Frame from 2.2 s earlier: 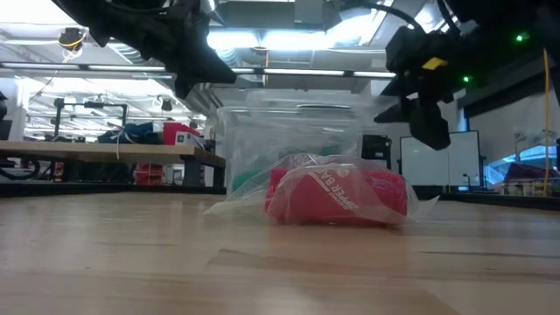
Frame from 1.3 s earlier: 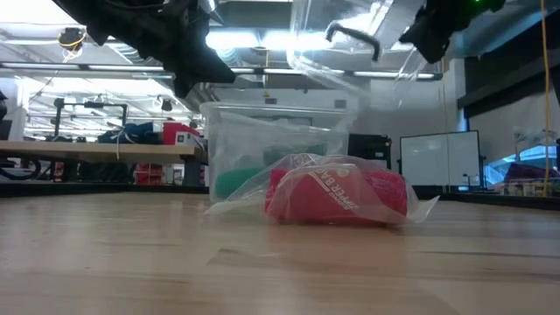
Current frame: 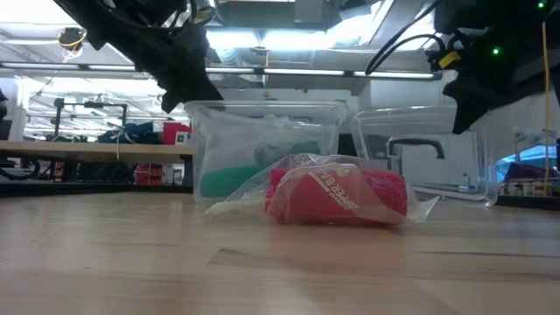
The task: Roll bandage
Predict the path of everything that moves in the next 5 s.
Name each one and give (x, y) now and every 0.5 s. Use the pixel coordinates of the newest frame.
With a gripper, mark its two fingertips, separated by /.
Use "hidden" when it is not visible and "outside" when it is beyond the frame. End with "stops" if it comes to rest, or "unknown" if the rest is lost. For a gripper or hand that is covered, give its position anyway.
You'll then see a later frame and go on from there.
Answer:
clear plastic lid with handle: (423, 156) (420, 157) (418, 163) (420, 193) (420, 201) stops
zipper bag of red bandage rolls: (331, 192) (331, 192) (331, 192) (331, 192) (331, 192) (333, 192) (334, 192) (309, 122) (289, 80) (289, 116) (289, 116)
robot's left gripper: (224, 108)/(225, 108) (227, 105)/(227, 104) (227, 104)/(228, 103) (227, 104)/(228, 103) (228, 102)/(228, 101) (227, 100)/(228, 99) (227, 95)/(227, 94) (211, 33)/(211, 32) (201, 16)/(201, 14) (202, 23)/(202, 22) (205, 30)/(205, 28)
robot's right gripper: (457, 135)/(459, 134) (455, 124)/(457, 123) (445, 133)/(453, 130) (412, 64)/(406, 89) (382, 108)/(351, 121) (344, 202)/(329, 200) (343, 208)/(334, 207) (303, 49)/(304, 60) (287, 79)/(292, 79) (287, 105)/(295, 103) (280, 86)/(289, 89)

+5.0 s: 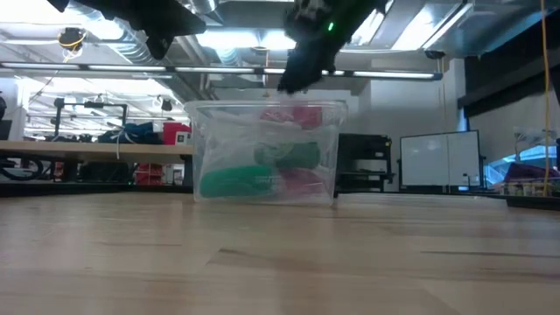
clear plastic lid with handle: (420, 201) (420, 201) (420, 201) (420, 201) (420, 201) (420, 202) (451, 209) (455, 214) (455, 214) (430, 218) (405, 221)
clear plastic storage box: (265, 152) (264, 152) (263, 152) (263, 152) (263, 152) (263, 152) (258, 152) (255, 152) (242, 151) stops
zipper bag of red bandage rolls: (289, 116) (286, 123) (283, 129) (281, 135) (281, 135) (281, 135) (277, 134) (274, 132) (260, 138) stops
robot's left gripper: (205, 30)/(205, 28) (206, 34)/(206, 33) (206, 34)/(206, 33) (213, 39)/(213, 38) (220, 81)/(220, 80) (218, 78)/(218, 77) (221, 78)/(221, 77) (243, 100)/(243, 99) (241, 97)/(241, 96) (228, 37)/(227, 35) (226, 113)/(225, 112)
robot's right gripper: (280, 86)/(289, 89) (266, 146)/(274, 148) (277, 81)/(283, 85) (361, 48)/(364, 50) (402, 160)/(409, 159) (428, 203)/(432, 202) (450, 189)/(448, 196) (430, 165)/(423, 165) (448, 189)/(441, 183) (443, 215)/(435, 209) (364, 201)/(364, 203)

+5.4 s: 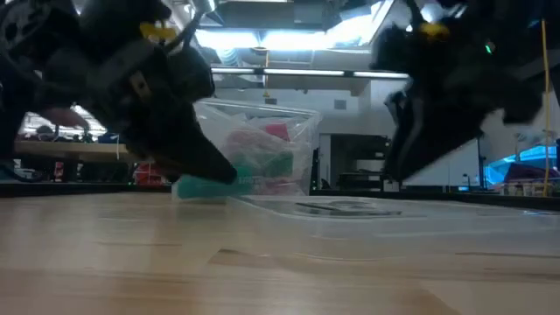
clear plastic lid with handle: (385, 223) (366, 226) (322, 231) stops
robot's left gripper: (232, 179)/(232, 179) (250, 211)/(251, 211) (264, 172)/(265, 171) (248, 193)/(248, 192) (248, 200)/(248, 199) stops
robot's right gripper: (391, 177)/(383, 172) (404, 210)/(398, 214) (325, 117)/(316, 127) (319, 182)/(301, 177) (322, 194)/(305, 189) (316, 217)/(304, 211) (316, 215)/(304, 209) (316, 215)/(304, 208) (320, 218)/(299, 206) (322, 218)/(306, 211) (320, 217)/(308, 211)

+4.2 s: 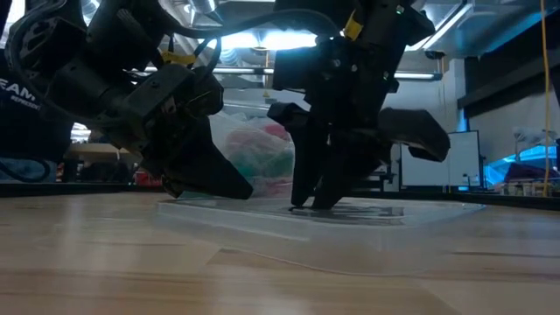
clear plastic lid with handle: (320, 228) (321, 229) (321, 229) (311, 229) (302, 227) (291, 225) stops
robot's left gripper: (247, 200)/(248, 200) (247, 200)/(247, 200) (247, 201)/(247, 200) (247, 200)/(247, 200) (248, 201)/(248, 200) (245, 204)/(246, 204) (248, 202)/(248, 201) (276, 189)/(276, 189) (262, 126)/(262, 125) (180, 145)/(180, 145) (133, 231)/(133, 231)
robot's right gripper: (322, 218)/(303, 209) (322, 218)/(306, 211) (317, 216)/(308, 212) (333, 258)/(310, 246) (302, 240)/(297, 237) (282, 182)/(281, 182) (333, 150)/(332, 149) (361, 162)/(360, 161) (391, 125)/(390, 125) (395, 143)/(392, 158) (397, 181)/(396, 203)

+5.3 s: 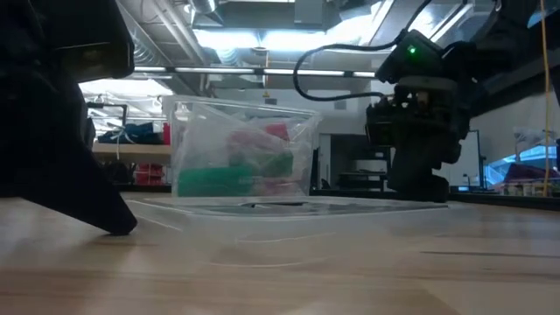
clear plastic lid with handle: (291, 225) (308, 194) (291, 161) (287, 88) (291, 47) (293, 45) (293, 49) (292, 45) (291, 42) (282, 35) (266, 9)
robot's left gripper: (145, 253)/(145, 254) (157, 260)/(157, 260) (170, 247)/(170, 247) (126, 64)/(125, 63) (161, 17)/(161, 14) outside outside (292, 17)/(298, 24) (294, 26)/(300, 32) (296, 10)/(297, 10) outside
robot's right gripper: (398, 203)/(402, 227) (381, 161)/(378, 198) (376, 159)/(375, 162) (349, 80)/(348, 80) (346, 39)/(346, 39) (346, 40)/(346, 41) (341, 27)/(341, 28) (341, 21)/(341, 22) (340, 16)/(340, 18) (345, 3)/(344, 15) outside

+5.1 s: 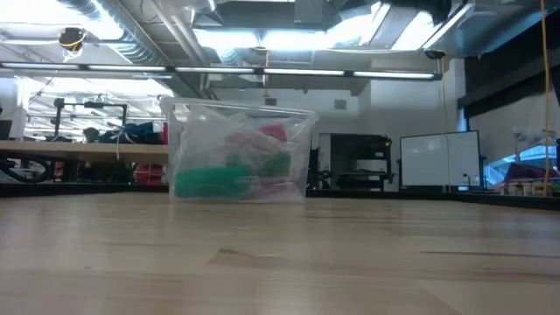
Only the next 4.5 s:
clear plastic lid with handle: (263, 4) (245, 38) (243, 93) (243, 99) (243, 105) (241, 105) (237, 105) stops
robot's left gripper: outside (246, 35)/(246, 35) (245, 91)/(245, 91) (242, 107)/(243, 106) (248, 107)/(248, 106) (246, 116)/(247, 115) (240, 104)/(240, 104) (234, 115)/(234, 115) (235, 120)/(236, 119) (235, 116)/(237, 113)
robot's right gripper: outside (351, 75)/(353, 80) (345, 108)/(346, 112) (346, 112)/(347, 115) (345, 111)/(346, 114) (345, 111)/(346, 115) (345, 109)/(345, 113) (343, 107)/(344, 111) (340, 103)/(341, 107) (340, 103)/(341, 107)

